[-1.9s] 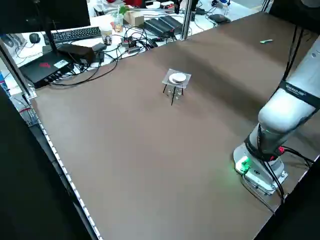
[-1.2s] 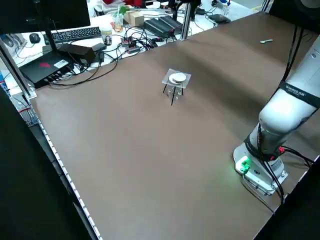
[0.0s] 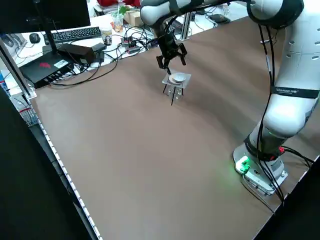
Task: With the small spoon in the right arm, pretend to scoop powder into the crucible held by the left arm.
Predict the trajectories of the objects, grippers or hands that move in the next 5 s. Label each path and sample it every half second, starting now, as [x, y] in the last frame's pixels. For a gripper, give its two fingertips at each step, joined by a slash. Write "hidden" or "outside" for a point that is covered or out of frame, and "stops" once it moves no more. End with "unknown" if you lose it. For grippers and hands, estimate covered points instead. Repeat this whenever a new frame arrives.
small white crucible: [178, 77] [178, 77] [178, 77] [178, 77] [178, 77] [178, 77] [183, 72] [189, 64] [195, 56] [204, 51] [214, 46]
small pale green spoon: [266, 41] [266, 41] [266, 41] [266, 41] [266, 41] [266, 41] [265, 43] [263, 45] [261, 48] [257, 54] [253, 60]
left gripper: [170, 74]/[185, 64] [171, 78]/[184, 69] [172, 82]/[183, 74] [173, 83]/[182, 77] [175, 83]/[182, 78] [177, 81]/[180, 79] [181, 76]/[184, 74] [187, 68]/[189, 66] [193, 60]/[194, 58] [202, 55]/[204, 53] [212, 49]/[214, 48]
right gripper: outside outside [267, 33]/[275, 35] [267, 35]/[274, 38] [268, 39]/[272, 41] [268, 40]/[270, 41] [267, 42]/[269, 43] [266, 44]/[267, 46] [264, 47]/[265, 48] [260, 53]/[261, 54] [257, 59]/[257, 60]

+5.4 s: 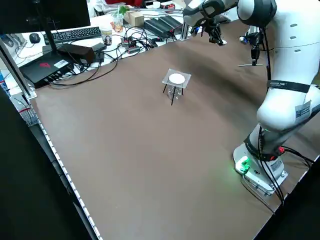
small white crucible: [221, 43] [220, 43] [219, 43] [222, 43] [227, 42] [231, 41] [232, 40] [232, 40] [232, 39] [219, 40] [199, 43]
small pale green spoon: [250, 65] [246, 64] [242, 64] [241, 47] [244, 37] [247, 32] [246, 31] [245, 30] [249, 28] hidden hidden
left gripper: [220, 45]/[222, 43] [219, 46]/[221, 44] [218, 47]/[221, 45] [221, 47]/[223, 45] [227, 45]/[229, 43] [230, 43]/[232, 42] [231, 43]/[233, 42] [232, 43]/[234, 41] [231, 41]/[233, 40] [218, 43]/[220, 42] [197, 47]/[200, 45]
right gripper: [254, 64]/[254, 65] [250, 64]/[250, 65] [246, 64]/[246, 65] [244, 48]/[244, 49] [248, 36]/[248, 38] [251, 31]/[251, 32] [249, 30]/[250, 31] [247, 29]/[248, 30] [252, 26]/[253, 27] outside outside

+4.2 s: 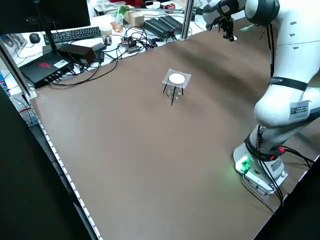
small white crucible: [231, 38] [211, 41] [191, 44] [182, 60] [178, 72] [178, 76] stops
small pale green spoon: [250, 27] hidden hidden hidden hidden hidden [267, 43] stops
left gripper: [231, 41]/[233, 40] [210, 45]/[212, 43] [189, 48]/[191, 46] [179, 64]/[181, 62] [175, 77]/[178, 74] [173, 80]/[179, 74] [167, 76]/[177, 64] [169, 60]/[182, 49] [175, 40]/[190, 34] [181, 20]/[197, 18] [184, 12]/[200, 11]

